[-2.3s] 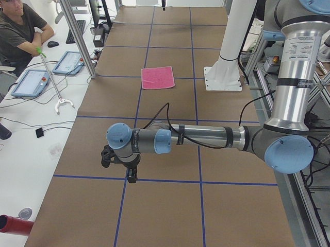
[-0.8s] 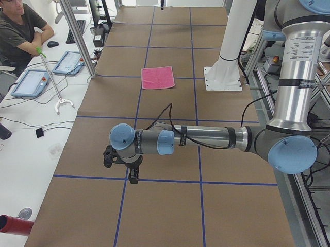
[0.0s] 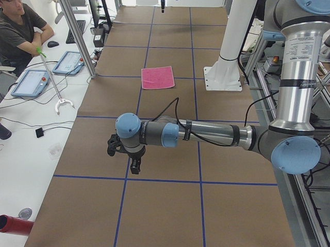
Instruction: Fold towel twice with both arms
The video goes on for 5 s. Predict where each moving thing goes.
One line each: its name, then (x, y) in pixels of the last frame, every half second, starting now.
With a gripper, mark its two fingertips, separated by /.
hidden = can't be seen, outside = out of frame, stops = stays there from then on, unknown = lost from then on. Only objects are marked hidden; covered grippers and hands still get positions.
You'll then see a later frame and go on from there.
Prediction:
robot's left gripper: (138, 170)/(141, 152) (138, 158)/(141, 141) (137, 144)/(139, 128) (141, 130)/(141, 115) (144, 121)/(142, 107) (144, 121)/(143, 107) (145, 121)/(143, 107) (145, 120)/(143, 106) stops
robot's right gripper: (164, 14)/(163, 10) (164, 21)/(165, 18) (164, 41)/(166, 38) (168, 56)/(172, 53) (172, 62)/(177, 60) (171, 65)/(175, 63) (170, 68)/(174, 66) (169, 69)/(173, 67) stops

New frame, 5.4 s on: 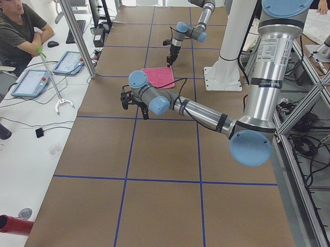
robot's left gripper: (146, 117)/(144, 104) (146, 117)/(144, 104) (146, 117)/(144, 104) (146, 117)/(144, 103) (146, 117)/(144, 103) (146, 117)/(144, 103) (146, 117)/(144, 103) (146, 110)/(144, 98) (154, 94)/(150, 83) (166, 88)/(162, 79) (174, 86)/(170, 79)
robot's right gripper: (168, 68)/(170, 67) (169, 68)/(170, 67) (168, 67)/(170, 67) (169, 68)/(170, 67) (169, 68)/(170, 67) (169, 67)/(170, 67) (170, 67)/(170, 67) (170, 66)/(170, 66) (173, 66)/(173, 66) (175, 64)/(175, 64) (175, 63)/(175, 63)

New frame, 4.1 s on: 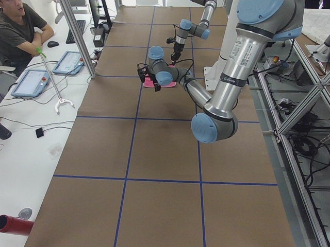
robot's left gripper: (156, 91)/(152, 81) (168, 87)/(164, 79) (175, 86)/(172, 79) (178, 85)/(175, 80) (177, 85)/(175, 80) (177, 85)/(175, 82) (177, 85)/(175, 82) (176, 83)/(176, 83) (177, 81)/(177, 81) stops

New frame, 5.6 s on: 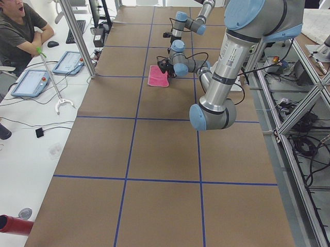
robot's left gripper: (165, 76)/(165, 76) (157, 79)/(157, 79) (154, 81)/(154, 81) (153, 81)/(153, 81) (152, 82)/(152, 82) (151, 82)/(148, 77) (148, 81)/(144, 74) stops
robot's right gripper: (168, 61)/(168, 61) (160, 62)/(160, 62) (157, 62)/(157, 62) (156, 63)/(156, 63) (154, 63)/(157, 63) (153, 63)/(157, 62) (155, 64)/(159, 63) (159, 66)/(166, 66) stops

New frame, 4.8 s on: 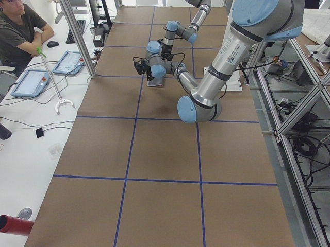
pink and gray towel: (156, 76) (157, 76) (158, 75) (161, 75) (168, 74) (175, 73) (179, 73) (179, 73) (179, 74) (179, 74) (177, 74)
robot's left gripper: (148, 81)/(144, 74) (148, 81)/(144, 74) (148, 81)/(144, 74) (148, 80)/(144, 74) (150, 80)/(146, 73) (158, 79)/(154, 72) (166, 82)/(162, 75) (171, 83)/(167, 78) (171, 84)/(168, 80) stops
robot's right gripper: (160, 67)/(167, 66) (162, 67)/(164, 67) (164, 66)/(164, 66) (171, 63)/(171, 63) (182, 66)/(182, 66) (187, 66)/(188, 66) (185, 62)/(190, 60) (179, 58)/(187, 55) (175, 58)/(183, 56) stops

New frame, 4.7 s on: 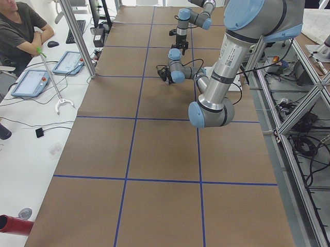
pink and gray towel: (179, 74) (175, 74) (171, 74) (165, 75) (160, 75) stops
robot's left gripper: (170, 83)/(170, 82) (169, 82)/(169, 82) (157, 76)/(157, 76) (145, 74)/(145, 72) (143, 75)/(139, 67) (151, 79)/(147, 70) (167, 83)/(161, 73) (171, 83)/(166, 75) (173, 83)/(169, 77) (172, 81)/(171, 79) (172, 78)/(171, 78)
robot's right gripper: (175, 58)/(183, 56) (174, 58)/(183, 56) (171, 56)/(179, 54) (169, 56)/(177, 54) (167, 55)/(175, 53) (162, 51)/(171, 49) (161, 50)/(169, 48) (159, 48)/(166, 46) (159, 47)/(166, 43) stops

